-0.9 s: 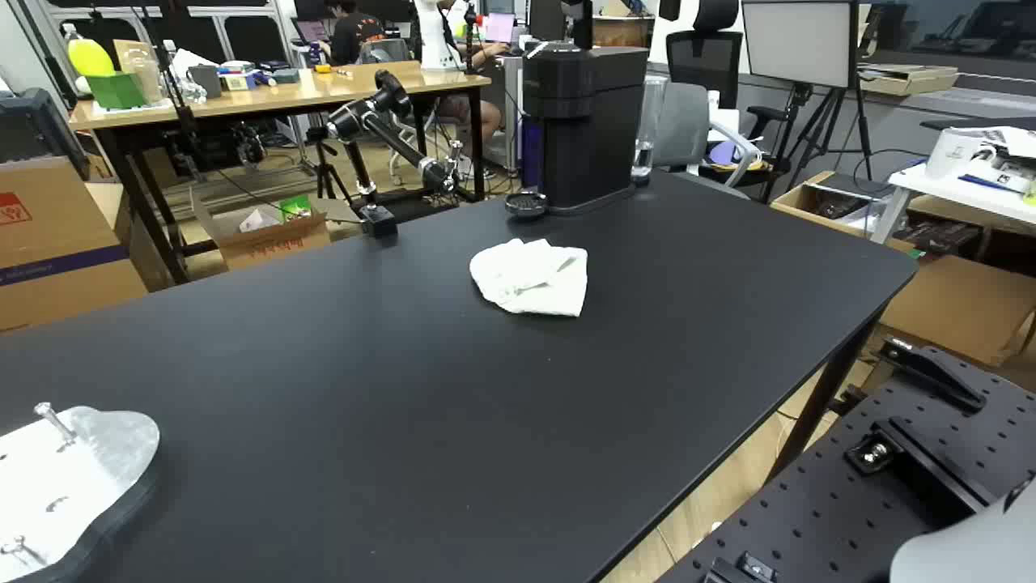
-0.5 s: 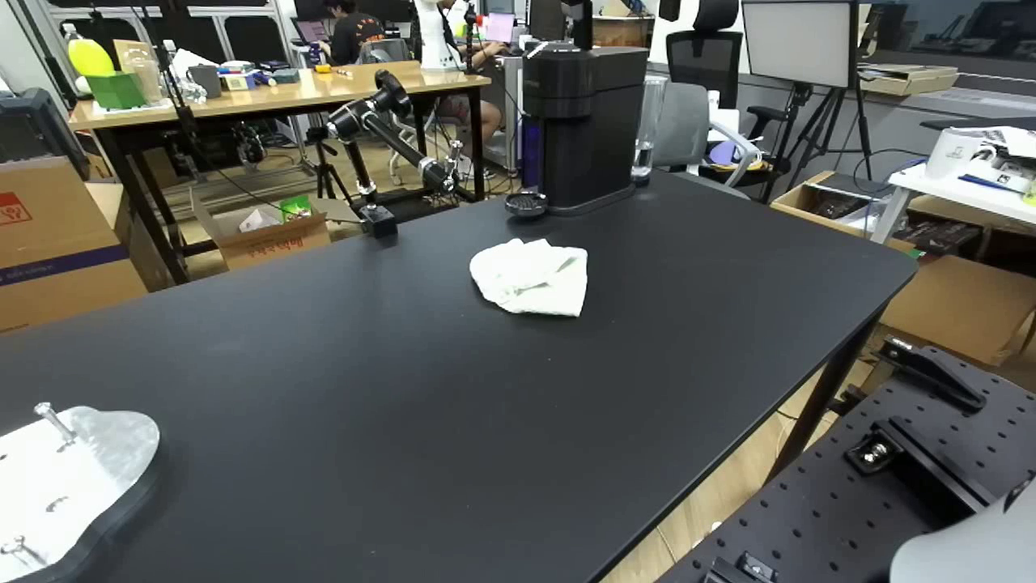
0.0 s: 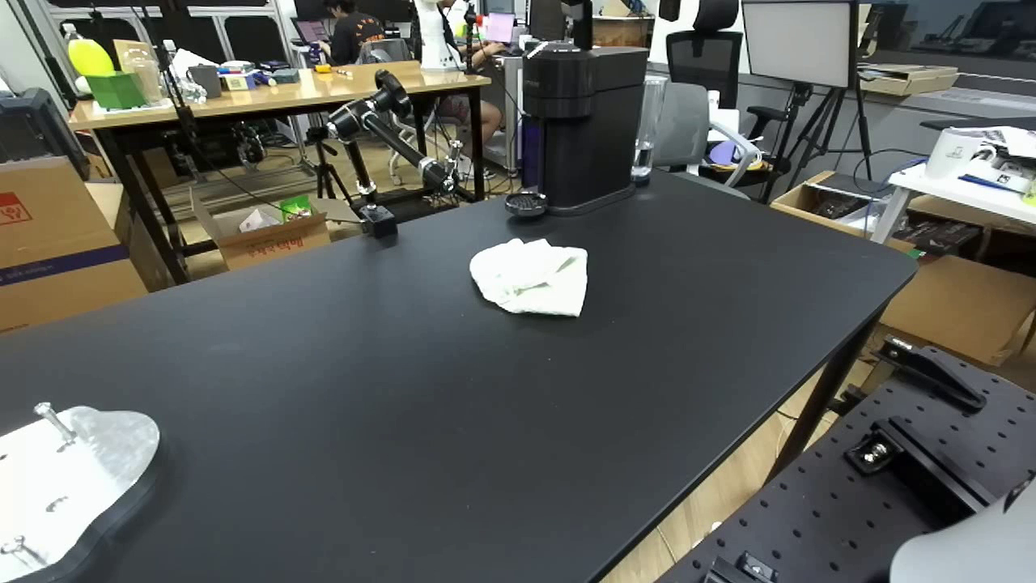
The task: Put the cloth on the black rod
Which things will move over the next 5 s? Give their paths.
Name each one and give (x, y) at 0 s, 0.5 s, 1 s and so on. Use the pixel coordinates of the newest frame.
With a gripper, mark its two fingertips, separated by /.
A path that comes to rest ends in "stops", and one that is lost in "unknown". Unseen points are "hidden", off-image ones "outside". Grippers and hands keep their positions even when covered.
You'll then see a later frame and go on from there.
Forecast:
white cloth: (533, 277) (533, 277) (533, 277) (533, 277) (533, 277) (533, 277) (533, 277) (533, 277) (533, 277) (527, 276) (516, 232)
gripper: (662, 15)/(585, 43) (631, 75)/(584, 102) (583, 136)/(553, 169) (572, 187)/(549, 221) (574, 221)/(554, 255) (596, 231)/(580, 266) (589, 234)/(572, 268) (588, 248)/(578, 268) (584, 259)/(583, 260) (572, 250)/(571, 251) (525, 169)/(524, 170)

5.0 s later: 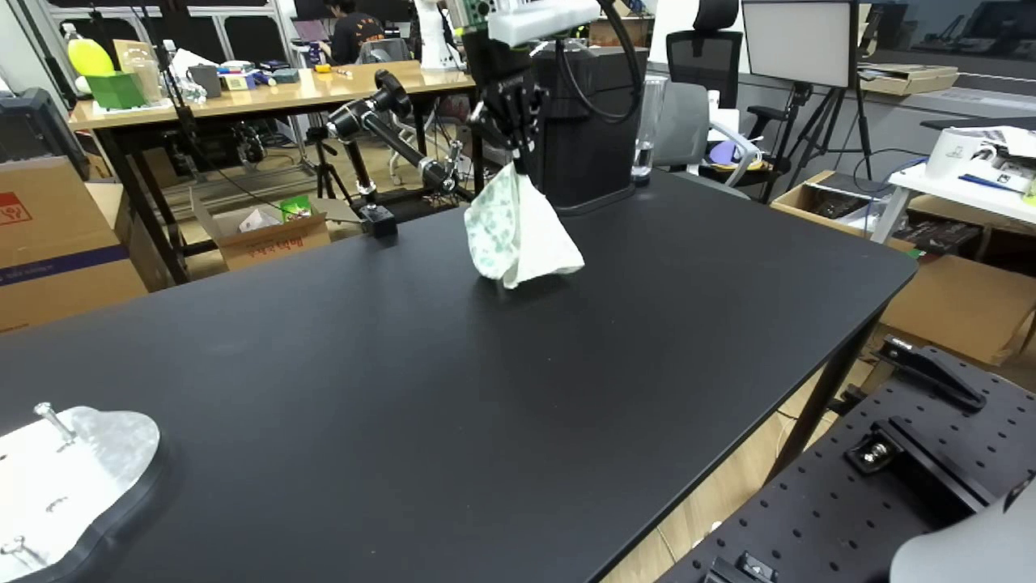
white cloth: (516, 232) (481, 193) (446, 154) (420, 127) (432, 144) (443, 161) (445, 166) (436, 159) (435, 163) stops
gripper: (525, 169)/(524, 170) (467, 86)/(466, 86) (407, 43)/(405, 43) (389, 50)/(388, 50) (411, 82)/(409, 82) (424, 113)/(422, 113) (407, 94)/(405, 94) (367, 98)/(366, 99) (366, 118)/(360, 120) (385, 110)/(339, 120) (388, 85)/(311, 101)

